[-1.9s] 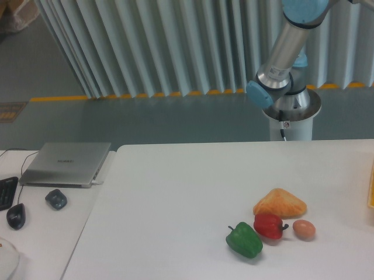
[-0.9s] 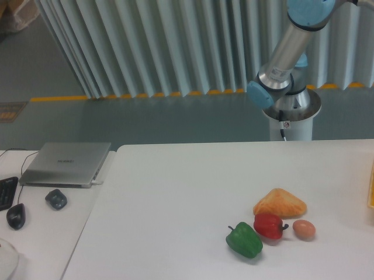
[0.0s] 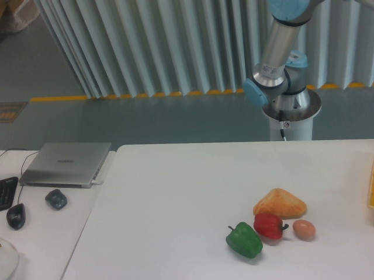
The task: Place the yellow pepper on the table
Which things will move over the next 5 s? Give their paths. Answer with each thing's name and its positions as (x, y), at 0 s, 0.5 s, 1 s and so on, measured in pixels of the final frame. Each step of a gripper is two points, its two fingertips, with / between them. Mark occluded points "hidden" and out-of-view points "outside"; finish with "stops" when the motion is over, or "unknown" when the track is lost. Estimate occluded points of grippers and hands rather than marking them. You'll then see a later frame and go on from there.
yellow bell pepper: hidden hidden (364, 202) (358, 211) (348, 222) (344, 225) stops
gripper: outside outside outside/(361, 182) (369, 214)/(352, 200) (356, 227)/(339, 214) (353, 232)/(336, 219) (356, 235)/(328, 213) (371, 229)/(351, 204) (373, 230)/(359, 204) (363, 235)/(348, 209) (373, 224)/(357, 199)

